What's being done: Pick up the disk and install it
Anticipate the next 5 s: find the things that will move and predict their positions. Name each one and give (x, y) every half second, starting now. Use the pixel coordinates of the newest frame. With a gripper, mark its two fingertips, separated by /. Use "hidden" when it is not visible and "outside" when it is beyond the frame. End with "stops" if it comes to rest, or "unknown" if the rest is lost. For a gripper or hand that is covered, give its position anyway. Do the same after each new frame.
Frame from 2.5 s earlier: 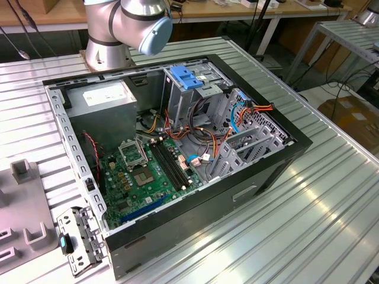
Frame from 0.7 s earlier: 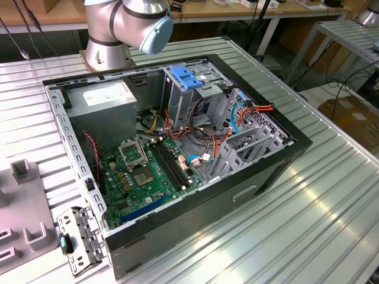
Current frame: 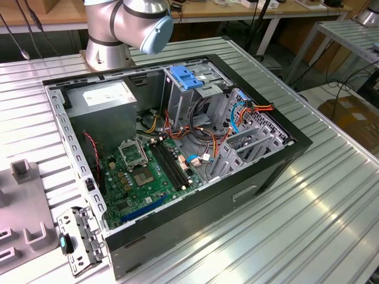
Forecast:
hard disk in blue caddy: hidden hidden hidden hidden (2, 77) (5, 69) (7, 61) (8, 55) (11, 50) (15, 46) (20, 45)

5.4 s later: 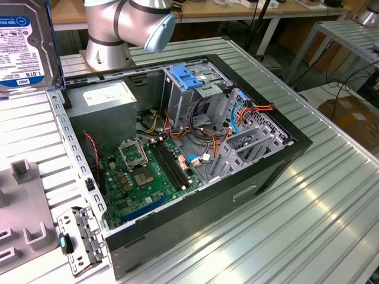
hard disk in blue caddy: (24, 44) (29, 43) (36, 42) (44, 42) (52, 41) (66, 39) (78, 38) (89, 37) (98, 36) (106, 35) (115, 35)
gripper: outside outside outside (3, 15)/(6, 26) (16, 14)/(20, 25) (35, 13)/(39, 23) (51, 12)/(56, 22) (63, 12)/(69, 21) (73, 11)/(78, 21) (83, 11)/(89, 20) (94, 10)/(100, 19)

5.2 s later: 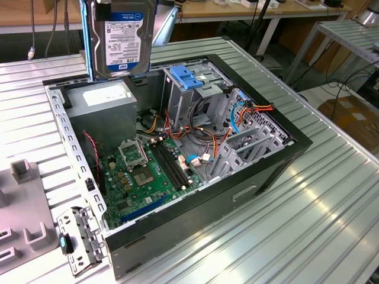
hard disk in blue caddy: (118, 34) (124, 35) (130, 36) (132, 37) (133, 38) (134, 40) (134, 41) (137, 44) (139, 47) (141, 49) (143, 52)
gripper: (99, 10)/(105, 19) (108, 10)/(114, 19) (110, 13)/(116, 22) (111, 16)/(118, 26) (112, 16)/(118, 26) (112, 16)/(118, 26) (112, 17)/(119, 26) (115, 20)/(122, 30) (117, 23)/(124, 33) (119, 26)/(126, 36) (121, 28)/(128, 38)

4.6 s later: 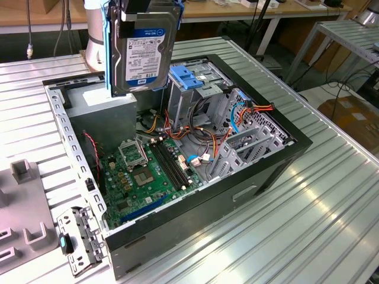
hard disk in blue caddy: (142, 50) (143, 52) (145, 54) (147, 57) (149, 59) (151, 62) (153, 64) (155, 67) (157, 69) (162, 71) (171, 73)
gripper: (119, 26)/(126, 36) (121, 29)/(128, 39) (123, 31)/(130, 41) (124, 33)/(132, 43) (126, 35)/(134, 46) (128, 37)/(136, 48) (130, 40)/(138, 51) (132, 42)/(140, 54) (134, 45)/(143, 56) (138, 48)/(146, 59) (151, 50)/(160, 61)

